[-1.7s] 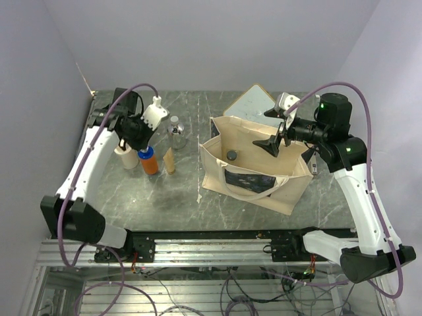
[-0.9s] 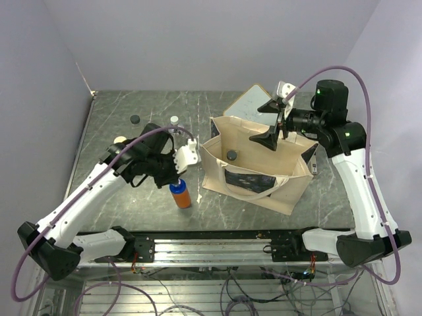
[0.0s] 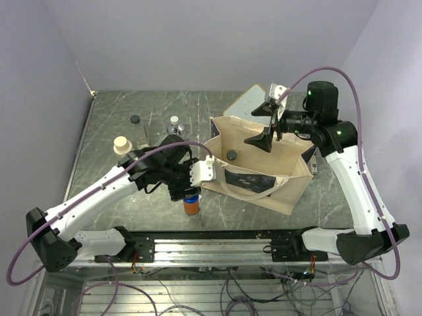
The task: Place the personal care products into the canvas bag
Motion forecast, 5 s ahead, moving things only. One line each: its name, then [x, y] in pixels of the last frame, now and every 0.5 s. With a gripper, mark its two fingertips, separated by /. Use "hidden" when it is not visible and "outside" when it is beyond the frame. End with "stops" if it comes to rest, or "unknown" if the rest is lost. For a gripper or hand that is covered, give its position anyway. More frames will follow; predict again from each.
orange bottle with blue cap: [191, 201] [191, 201] [191, 201] [191, 201] [191, 201] [191, 201] [192, 200] [192, 200] [189, 192] [185, 176] [192, 153]
robot's left gripper: [191, 180]/[192, 197] [160, 148]/[171, 168] [113, 122]/[135, 129] [115, 121]/[136, 128] [116, 121]/[137, 128] [118, 121]/[139, 128] [118, 121]/[139, 128] [118, 121]/[139, 129] [118, 121]/[139, 129] [120, 124]/[140, 132] [121, 125]/[144, 134]
robot's right gripper: [244, 140]/[251, 114] [223, 149]/[224, 121] [188, 187]/[184, 160] [190, 204]/[186, 181] [189, 200]/[186, 186] [187, 196]/[186, 188] [187, 195]/[186, 189] [188, 193]/[187, 188] [188, 188]/[187, 183] [181, 168]/[180, 162] [189, 142]/[189, 135]

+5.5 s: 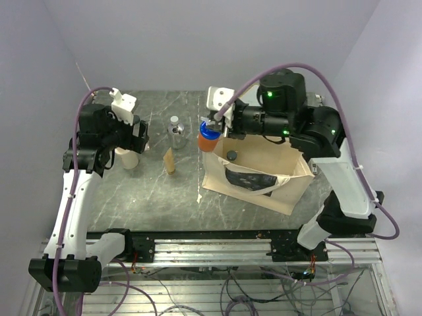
orange bottle with blue cap: [208, 136] [235, 133] [252, 136] [254, 145] [246, 158] [241, 167] [240, 168] [241, 170] stops
robot's left gripper: [126, 128]/[148, 137] [149, 129]/[167, 141] [183, 124]/[194, 141] [206, 128]/[215, 141] [210, 138]/[216, 145] [214, 140]/[214, 140] [214, 141]/[214, 141] [213, 141]/[213, 141] [214, 142]/[214, 142] [213, 141]/[215, 144] [195, 120]/[206, 139]
robot's right gripper: [206, 124]/[207, 117] [233, 117]/[235, 109] [249, 119]/[251, 113] [252, 130]/[254, 125] [243, 146]/[244, 140] [236, 155]/[236, 150] [232, 156]/[233, 152] [231, 160]/[232, 156] [231, 162]/[232, 153] [230, 161]/[232, 141] [234, 143]/[240, 118]

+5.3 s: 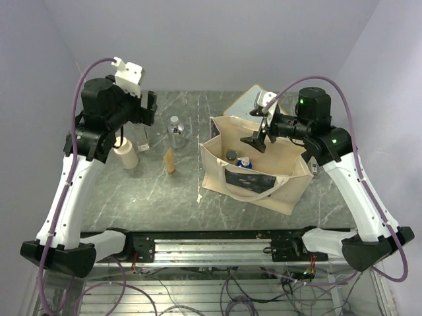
clear square bottle with dark cap: [139, 134] [139, 134] [139, 134] [139, 134] [140, 133] [140, 133] [141, 133] [141, 133] [147, 132] [152, 154] [160, 176]
robot's left gripper: [132, 95]/[157, 105] [118, 113]/[139, 119] [125, 116]/[140, 130] [130, 121]/[139, 137] [134, 121]/[139, 138] [135, 123]/[143, 138] [128, 116]/[145, 124] [132, 121]/[145, 125] [137, 122]/[147, 125] [137, 129]/[149, 135] [162, 167]/[171, 175]
robot's right gripper: [241, 139]/[250, 114] [246, 140]/[255, 114] [246, 146]/[255, 120] [249, 145]/[258, 119] [250, 145]/[258, 120] [250, 147]/[258, 121] [248, 147]/[256, 122] [248, 148]/[256, 122] [248, 145]/[256, 119] [246, 136]/[254, 111] [244, 134]/[252, 109]

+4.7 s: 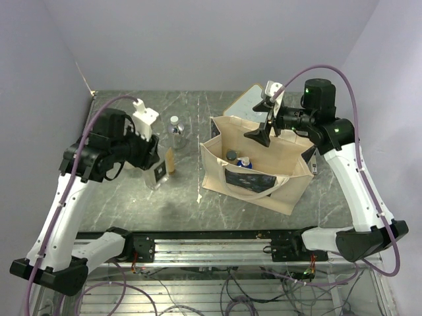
clear square bottle with dark cap: [155, 171] [164, 181] [170, 187] stops
robot's left gripper: [149, 151]/[160, 158] [169, 172]/[177, 181] [170, 172]/[177, 181] [168, 172]/[176, 182] [164, 167]/[175, 183] [142, 140]/[161, 154] [94, 122]/[122, 122] [84, 121]/[113, 118] [84, 118]/[113, 116] [90, 119]/[118, 118] [91, 119]/[120, 119]
robot's right gripper: [244, 134]/[253, 109] [243, 132]/[252, 107] [242, 132]/[249, 108] [240, 134]/[248, 110] [238, 135]/[245, 111] [221, 136]/[227, 112] [168, 168]/[173, 141] [152, 185]/[161, 159] [153, 186]/[162, 161] [161, 190]/[170, 165] [164, 189]/[174, 165]

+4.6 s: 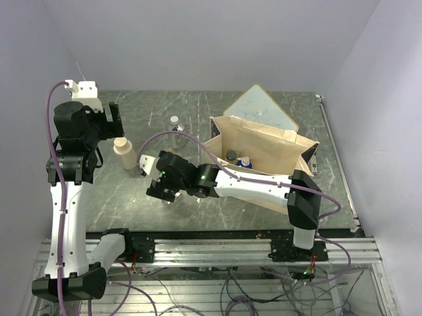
clear square bottle with dark cap: [167, 186] [169, 186] [169, 186] [169, 186] [169, 186] [169, 188] [178, 191] [185, 181] [198, 141] [253, 124] [263, 137]
robot's left gripper: [90, 119]/[118, 118] [92, 119]/[120, 119] [93, 119]/[121, 120] [94, 120]/[122, 120] [94, 120]/[122, 121] [96, 119]/[124, 122] [105, 118]/[131, 123] [118, 117]/[141, 125] [133, 117]/[154, 127] [155, 120]/[173, 133] [190, 119]/[203, 134]
robot's right gripper: [162, 190]/[170, 165] [164, 189]/[174, 165] [162, 188]/[173, 166] [161, 187]/[174, 166] [161, 187]/[173, 169] [163, 189]/[171, 171] [175, 200]/[174, 179] [184, 191]/[179, 169] [197, 149]/[197, 120] [246, 127]/[256, 99] [259, 138]/[268, 116]

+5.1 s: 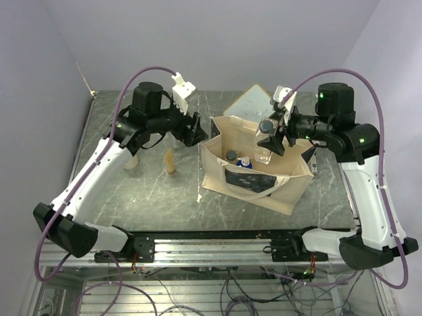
clear square bottle with dark cap: [265, 141] [259, 154] [252, 163] [249, 170] [249, 174] [249, 175] [249, 177] hidden hidden [256, 178] [256, 178]
robot's left gripper: [196, 123]/[208, 137] [212, 137]/[222, 150] [213, 139]/[218, 145] [216, 142]/[216, 142] stops
robot's right gripper: [258, 141]/[267, 120] [253, 157]/[259, 138] [247, 167]/[249, 149] [247, 170]/[248, 152] [247, 176]/[247, 158] [248, 177]/[248, 160] [248, 180]/[247, 162] [248, 177]/[250, 160] [248, 176]/[251, 159] [247, 173]/[251, 150] [247, 157]/[253, 133]

